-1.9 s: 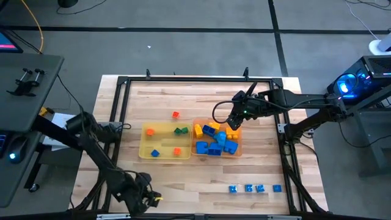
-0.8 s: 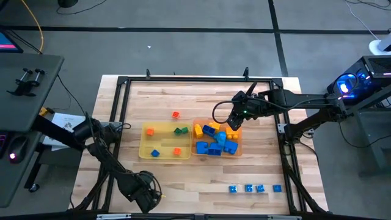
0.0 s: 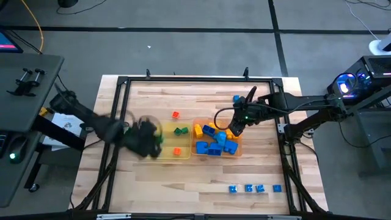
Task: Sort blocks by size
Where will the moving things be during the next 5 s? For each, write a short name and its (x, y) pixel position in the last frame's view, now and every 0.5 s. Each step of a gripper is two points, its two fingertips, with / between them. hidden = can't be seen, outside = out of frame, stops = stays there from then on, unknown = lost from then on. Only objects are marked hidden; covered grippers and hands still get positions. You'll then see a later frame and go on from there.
robot's left gripper: (159, 138)/(161, 141) (158, 126)/(163, 134) (174, 128)/(178, 138) stops
robot's right gripper: (232, 124)/(238, 118) (238, 132)/(245, 127) (252, 178)/(255, 169) (264, 199)/(263, 189) (276, 194)/(275, 184) (266, 195)/(262, 186) (262, 192)/(259, 183) stops

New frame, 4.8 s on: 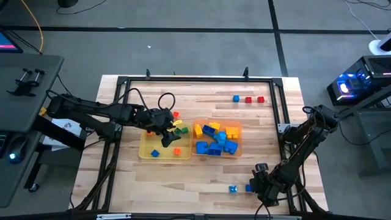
robot's left gripper: (175, 127)/(180, 137) (175, 127)/(180, 137) (175, 127)/(180, 137) (175, 127)/(180, 137) (175, 127)/(180, 137) (175, 127)/(180, 137) (175, 127)/(180, 137) (175, 127)/(180, 137) (174, 127)/(179, 138) (174, 127)/(179, 138) (168, 104)/(171, 115)
robot's right gripper: (261, 193)/(258, 184) (261, 193)/(259, 184) (263, 196)/(261, 187) (261, 195)/(259, 185) (259, 194)/(258, 185) (260, 194)/(257, 181) (257, 195)/(254, 181) (260, 195)/(257, 180) (261, 194)/(259, 180) (261, 189)/(260, 184) (246, 156)/(246, 150)

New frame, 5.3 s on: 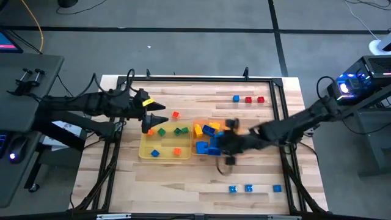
small red-orange cube: (175, 115) (175, 115) (175, 115) (175, 115) (176, 116) hidden (169, 129) hidden hidden (154, 134) (154, 135)
small blue cube: (214, 142) (185, 140) stops
robot's left gripper: (166, 107)/(168, 118) (166, 106)/(169, 116) (164, 97)/(171, 104) (167, 110)/(177, 115) (171, 113)/(181, 118) (174, 114)/(179, 116) (176, 115)/(178, 117) (154, 148)/(157, 151) (155, 136)/(162, 144) (179, 135)/(183, 143) (179, 130)/(183, 136)
robot's right gripper: (216, 145)/(216, 139) (180, 145)/(180, 138) (181, 136)/(185, 123) (214, 107)/(221, 96) (214, 116)/(221, 104) (213, 118)/(220, 106) (215, 113)/(223, 102) (230, 111)/(240, 104) (237, 94)/(249, 92) (230, 97)/(241, 95) (230, 98)/(241, 98)

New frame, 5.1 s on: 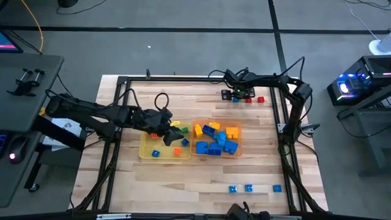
small blue cube: (236, 98) hidden hidden (185, 149) stops
small blue cube: (233, 189) (233, 189) (233, 189) (233, 189) (233, 189) (233, 189) hidden hidden hidden (193, 141) (182, 140)
small orange cube: (177, 152) (177, 152) (174, 152) (166, 154) (162, 154) stops
robot's left gripper: (179, 130)/(183, 136) (169, 115)/(168, 123) (148, 93)/(148, 101) (153, 97)/(154, 105) (157, 99)/(158, 106) stops
robot's right gripper: (231, 99)/(240, 99) (232, 92)/(236, 91) (188, 117)/(190, 115) (176, 138)/(180, 132) (194, 139)/(196, 129) (237, 197)/(232, 182) (234, 197)/(230, 183) (235, 192)/(233, 181) (232, 173)/(231, 167) (191, 139)/(190, 134) (179, 142)/(177, 128)

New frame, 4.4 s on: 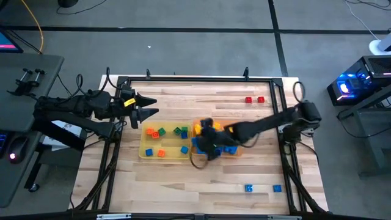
small blue cube: (195, 141) (184, 140) (174, 138) stops
robot's right gripper: (198, 143)/(197, 137) (178, 141)/(176, 130) (209, 148)/(206, 133) (251, 196)/(249, 180) (246, 202)/(245, 187) (250, 199)/(249, 184) (251, 191)/(253, 178) (251, 194)/(248, 180) (251, 191)/(246, 179) (250, 187)/(247, 179) (237, 166)/(235, 161)

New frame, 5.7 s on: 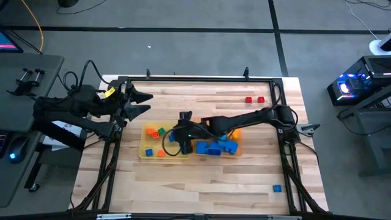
small blue cube: (172, 138) (175, 140) (177, 141) (180, 142) (180, 142) (180, 142) (180, 142) (181, 142) stops
small blue cube: (173, 136) (166, 140) (160, 144) (155, 147) stops
small blue cube: (277, 188) hidden hidden hidden hidden hidden hidden (173, 135) (162, 139) stops
robot's left gripper: (153, 96)/(151, 105) (154, 96)/(152, 106) (155, 98)/(153, 109) (155, 99)/(154, 109) (156, 100)/(155, 109) (156, 99)/(155, 109) (156, 98)/(156, 107) (157, 98)/(157, 107) (157, 97)/(158, 106) (155, 93)/(157, 101) (157, 94)/(159, 101)
robot's right gripper: (174, 138)/(174, 128) (210, 144)/(209, 131) (271, 186)/(271, 173) (278, 198)/(276, 184) (279, 198)/(277, 185) (276, 187)/(275, 181) (208, 142)/(209, 136) (172, 140)/(173, 128) (204, 119)/(206, 106) (247, 104)/(255, 95) (243, 102)/(254, 99)

